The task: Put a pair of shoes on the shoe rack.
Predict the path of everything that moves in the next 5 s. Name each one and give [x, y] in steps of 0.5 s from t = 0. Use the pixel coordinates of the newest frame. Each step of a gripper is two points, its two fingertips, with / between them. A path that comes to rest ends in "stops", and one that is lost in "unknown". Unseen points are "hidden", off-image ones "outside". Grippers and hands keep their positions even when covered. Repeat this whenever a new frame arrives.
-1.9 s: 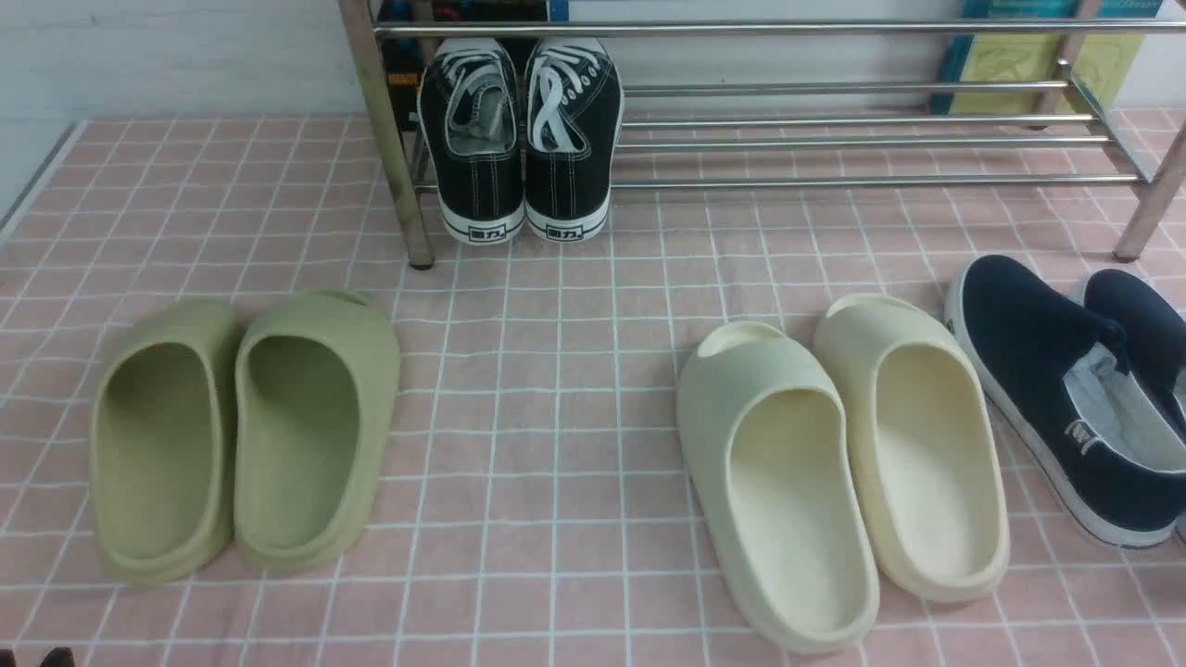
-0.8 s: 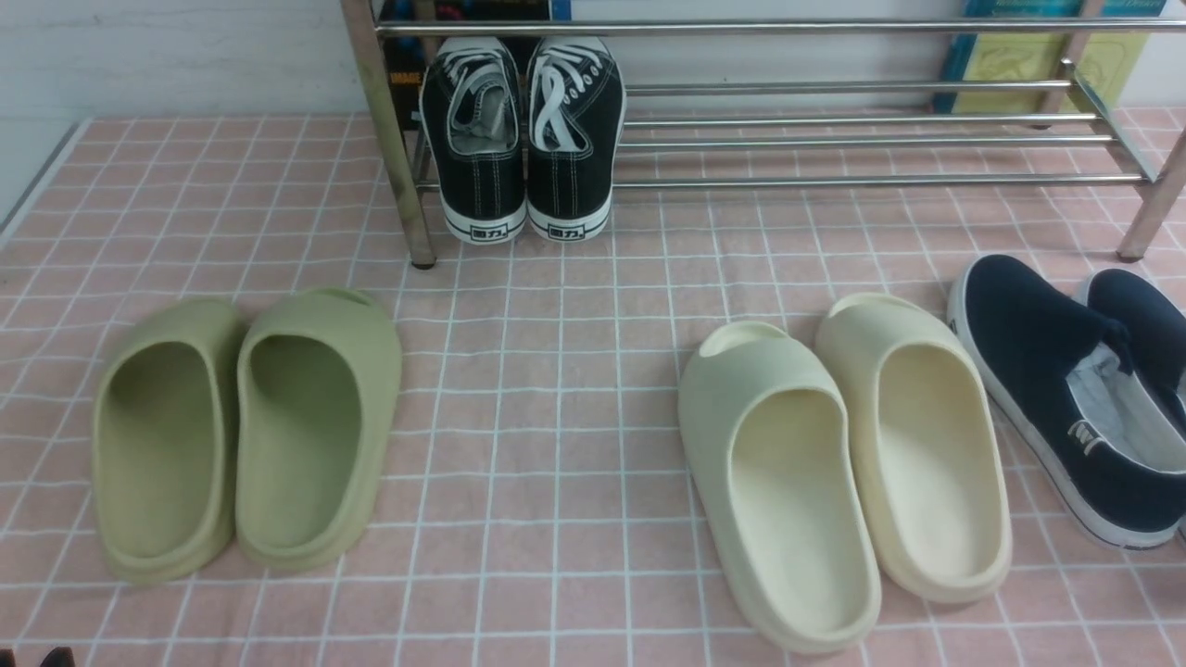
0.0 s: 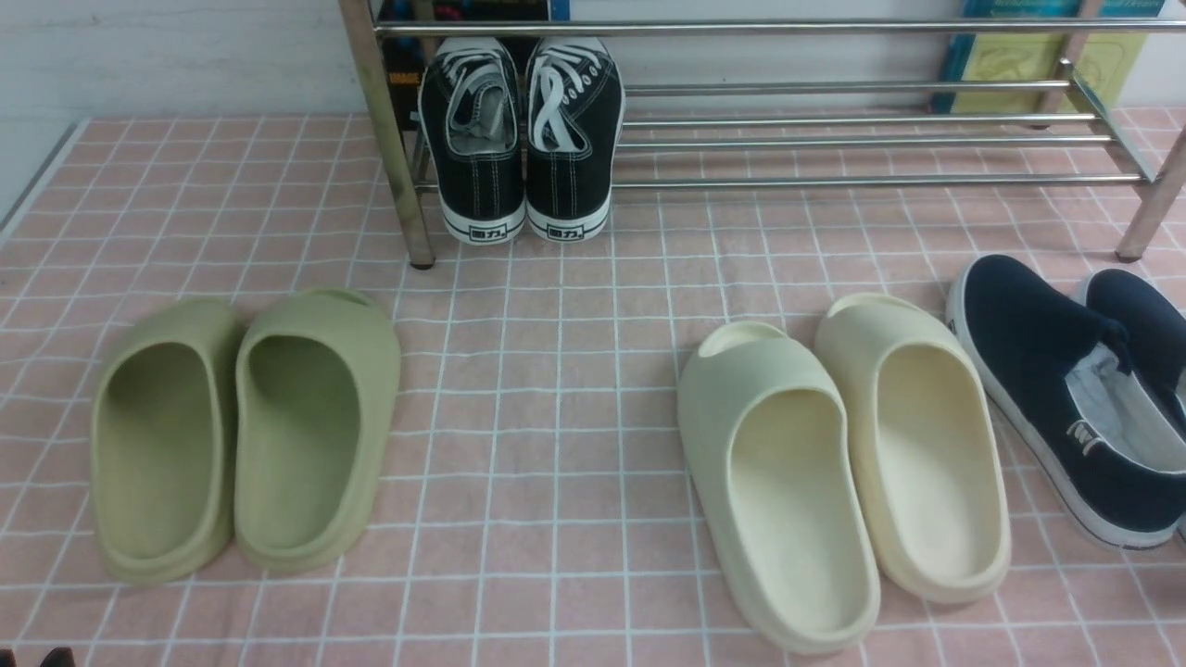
navy slip-on shoe: [1079, 400] [1079, 400] [1079, 400] [1078, 399] [1076, 396] [1075, 393] [1036, 170] [968, 144] [901, 117] [886, 117] [886, 119]
robot's right gripper: outside outside outside outside [1102, 474]/[1162, 453] [1073, 452]/[1079, 450] [1032, 238]/[1037, 235] [944, 206]/[949, 203] [893, 165]/[898, 163] [878, 147]/[917, 132] [1014, 204]/[1082, 181]

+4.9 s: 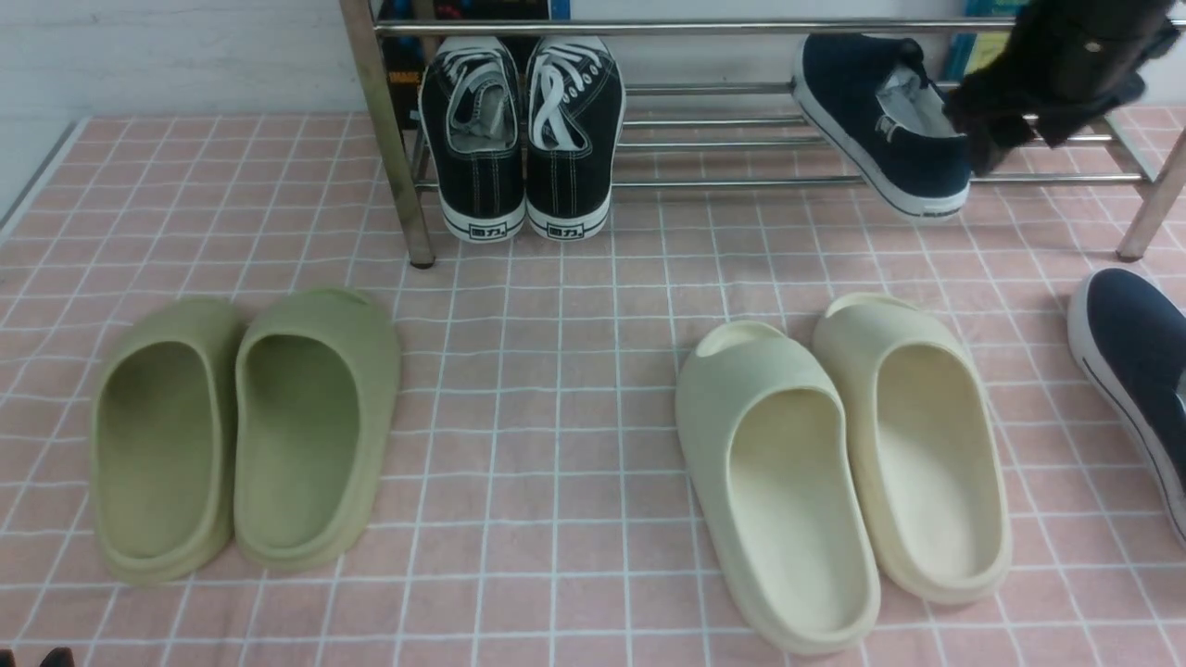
navy slip-on shoe: [1164, 398] [1164, 398] [1164, 398] [1155, 326] [1122, 230] [1067, 160] [1027, 124] [1022, 127] [1017, 129] [1006, 123] [995, 114]
robot's right gripper: [963, 162]/[1030, 137] [1173, 441]/outside [1153, 487]/outside outside [1138, 258]/[1142, 258] [1072, 178]/[1076, 177] [1012, 166]/[1016, 165] [995, 161]/[1018, 153] [1056, 129]/[1090, 120] [1092, 241]/[1092, 240] [1041, 200]/[1041, 199]

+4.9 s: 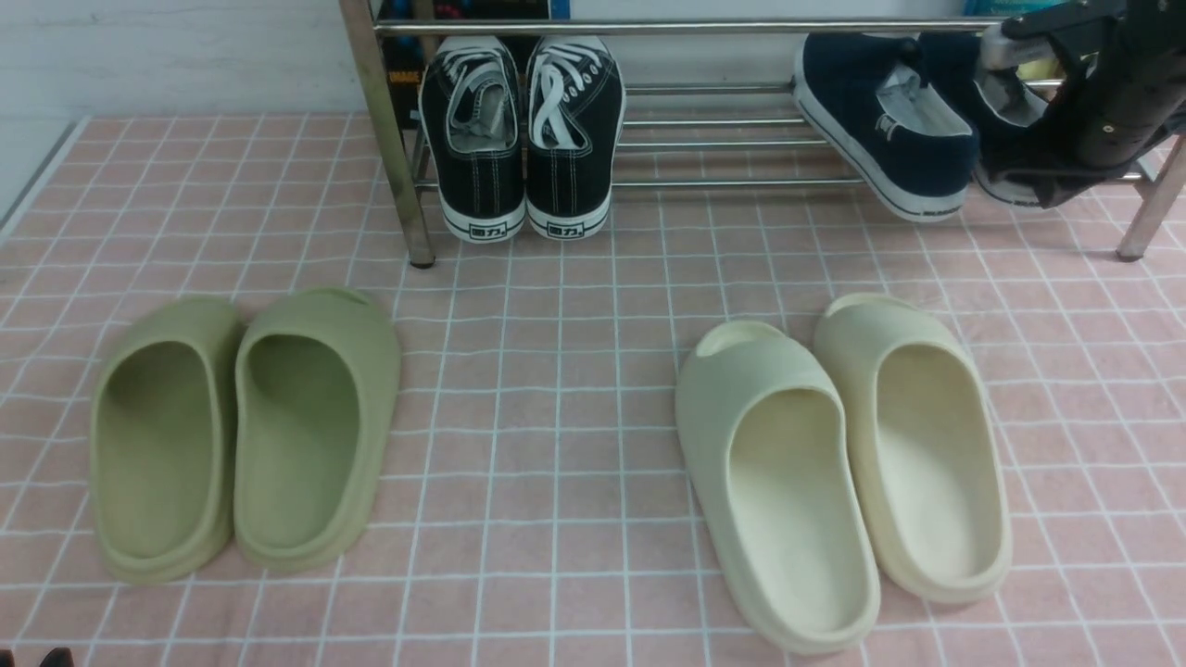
robot's right gripper: [1041, 199]/[1041, 199] [1096, 108]/[1097, 107] outside outside outside outside outside outside stops

